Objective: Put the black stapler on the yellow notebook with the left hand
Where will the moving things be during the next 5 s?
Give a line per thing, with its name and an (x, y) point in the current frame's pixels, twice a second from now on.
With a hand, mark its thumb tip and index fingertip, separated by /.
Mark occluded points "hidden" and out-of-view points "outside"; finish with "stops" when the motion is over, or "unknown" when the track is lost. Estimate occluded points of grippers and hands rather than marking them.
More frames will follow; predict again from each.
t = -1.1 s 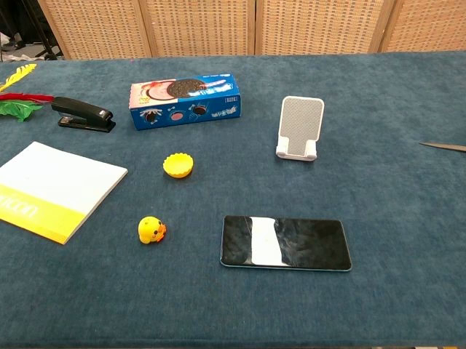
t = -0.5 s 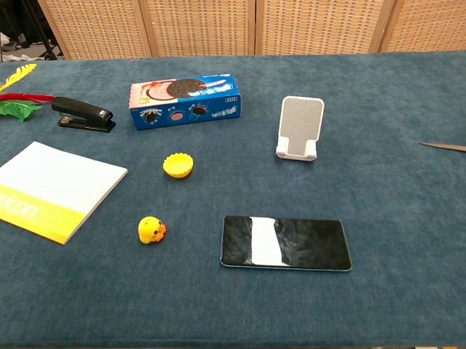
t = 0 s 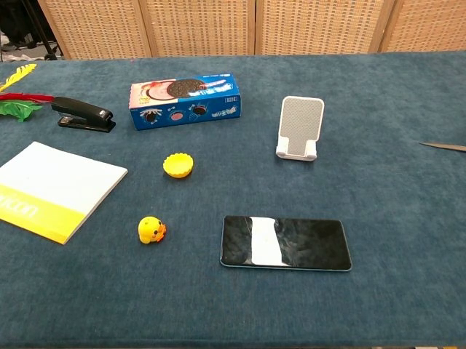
black stapler: (84, 115) (84, 115) (84, 115) (84, 115) (84, 115) (84, 115) (83, 116) (77, 117) (72, 108) (59, 111) (30, 144)
left robot hand: outside outside outside outside (22, 131)/(50, 79) (50, 134)/(78, 90) (63, 137)/(86, 103) (75, 123)/(84, 107) (71, 115)/(80, 99) (55, 118)/(70, 103) (22, 147)/(42, 137)

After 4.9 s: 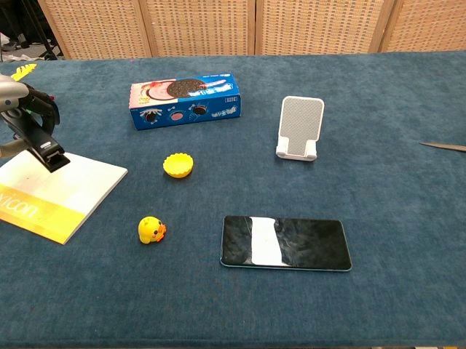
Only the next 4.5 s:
black stapler: (35, 140) (12, 161) (11, 185) (11, 188) stops
left robot hand: (28, 143)/(47, 132) (0, 164)/(22, 153) (0, 188)/(20, 176) (0, 195)/(17, 179) (0, 199)/(43, 159) (0, 178)/(47, 127) (0, 138)/(24, 84) outside outside outside

